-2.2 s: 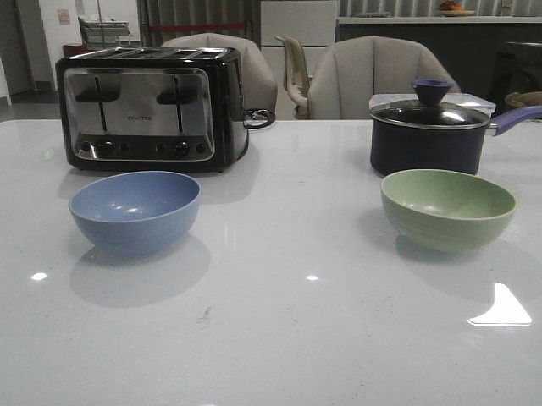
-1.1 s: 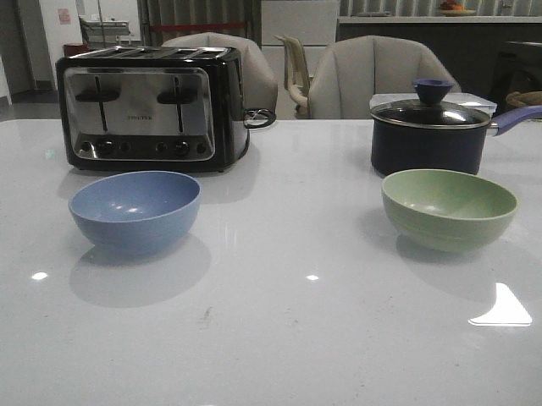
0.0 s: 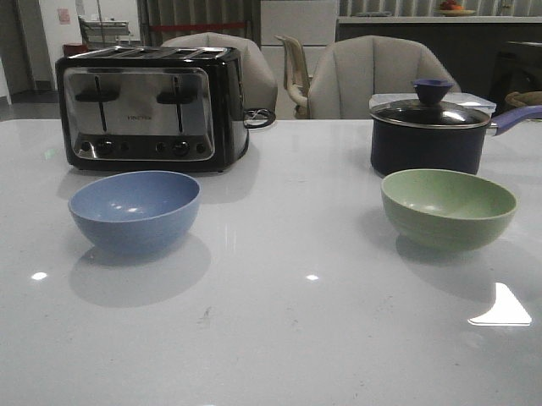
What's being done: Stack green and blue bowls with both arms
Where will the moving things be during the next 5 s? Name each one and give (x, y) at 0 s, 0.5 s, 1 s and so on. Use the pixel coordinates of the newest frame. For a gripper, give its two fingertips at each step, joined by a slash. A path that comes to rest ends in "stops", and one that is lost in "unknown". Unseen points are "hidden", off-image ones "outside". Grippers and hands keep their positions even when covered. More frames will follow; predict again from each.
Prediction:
green bowl: (449, 210) (449, 210) (430, 202) (398, 190) (366, 178) (305, 229) (273, 267) stops
robot's left gripper: outside outside outside outside outside outside outside outside outside outside (34, 173)/(96, 180)
robot's right gripper: outside outside (477, 208)/(536, 208) (485, 221)/(504, 221) (450, 170)/(467, 169) (320, 236)/(337, 234) (304, 260)/(336, 256) (371, 119)/(404, 112) (530, 151)/outside outside outside

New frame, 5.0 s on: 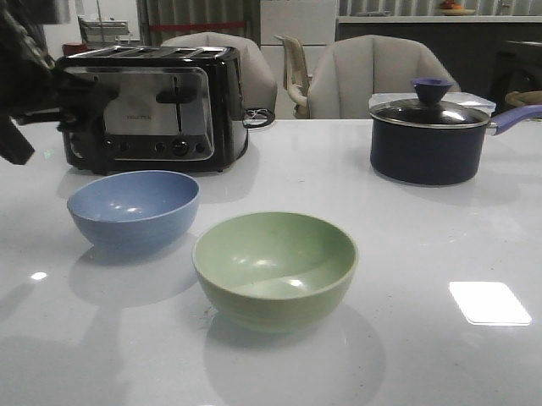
blue bowl: (135, 211) (136, 212) (137, 212) (200, 176) (263, 140) (276, 196) (275, 243) stops
robot's left gripper: (34, 173)/(96, 180) (80, 211)/(131, 221) (89, 222)/(105, 226) (84, 147)/(95, 149) (214, 130)/(225, 128) (237, 216)/(248, 217) (228, 181)/(268, 182) outside outside outside outside

